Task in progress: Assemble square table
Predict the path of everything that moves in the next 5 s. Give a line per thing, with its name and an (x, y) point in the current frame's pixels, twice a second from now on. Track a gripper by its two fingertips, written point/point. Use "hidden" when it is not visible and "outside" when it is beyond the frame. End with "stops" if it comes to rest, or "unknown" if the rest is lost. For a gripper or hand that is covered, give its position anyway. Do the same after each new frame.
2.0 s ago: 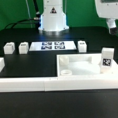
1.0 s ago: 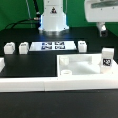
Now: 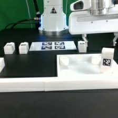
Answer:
white table leg with marker tags: (82, 46) (82, 46) (82, 46) (82, 46) (82, 46) (82, 46) (79, 46) (78, 46) (76, 33) (74, 30) (71, 28)
gripper: (91, 46)/(111, 46) (83, 49)/(100, 47) (79, 49)/(95, 47) (77, 47)/(92, 45) (74, 49)/(90, 49) (72, 47)/(87, 48) (74, 48)/(83, 48) (74, 48)/(82, 48) (72, 34)/(81, 34) (71, 33)/(79, 33) (64, 19)/(75, 19)

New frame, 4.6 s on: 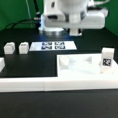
white table leg with marker tags: (74, 30) (71, 27) (67, 24) (65, 25) (70, 39) (71, 48) (67, 53) (66, 57) (67, 60) stops
gripper: (69, 29)/(78, 29) (64, 19)/(74, 19) (56, 17)/(68, 17) (57, 13)/(70, 14) (63, 31)/(76, 33) (67, 38)/(79, 39) (60, 46)/(71, 47) (59, 47)/(71, 49) (61, 53)/(72, 54) (66, 55)/(77, 56) (60, 54)/(83, 57)

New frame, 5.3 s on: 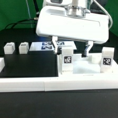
white table leg with marker tags: (67, 60) (67, 60) (67, 60) (67, 60) (67, 60) (66, 60) (65, 60) (66, 61) stops
gripper: (60, 54)/(83, 57) (49, 47)/(73, 48) (53, 52)/(78, 51) (56, 57)/(81, 56) (63, 56)/(74, 57) (57, 57)/(65, 59) (58, 56)/(61, 58) (59, 53)/(63, 58) (59, 49)/(78, 52) (54, 54)/(78, 54) (52, 55)/(76, 54)

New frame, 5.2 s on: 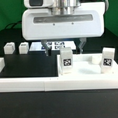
white table leg with marker tags: (67, 61) (64, 61) (62, 61) (65, 61) (67, 61) (67, 61) (67, 61) (67, 61) (66, 61) stops
gripper: (52, 55)/(76, 54) (59, 55)/(69, 55) (58, 55)/(66, 56) (66, 55)/(68, 57) (70, 54)/(72, 59) (62, 55)/(77, 58) (62, 57)/(83, 59) (66, 58)/(74, 60) (68, 58)/(68, 62) (66, 58)/(73, 62) (60, 59)/(77, 62)

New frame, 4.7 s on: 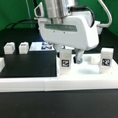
gripper: (62, 58)/(77, 62) (56, 60)/(78, 61) (59, 60)/(71, 62) (62, 60)/(67, 63) (67, 60)/(64, 63) (65, 59)/(70, 65) (60, 60)/(75, 64) (62, 60)/(81, 63) (67, 61)/(73, 63) (72, 62)/(72, 66) (73, 62)/(70, 66)

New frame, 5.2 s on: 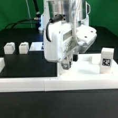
gripper: (74, 62)/(69, 67) (76, 50)/(72, 58) (77, 47)/(73, 55) (77, 47)/(73, 55) (66, 46)/(76, 50) (63, 47)/(79, 49) (57, 51)/(79, 50) (51, 62)/(71, 61) (49, 67)/(68, 67) (54, 67)/(61, 67) (57, 67)/(59, 67)

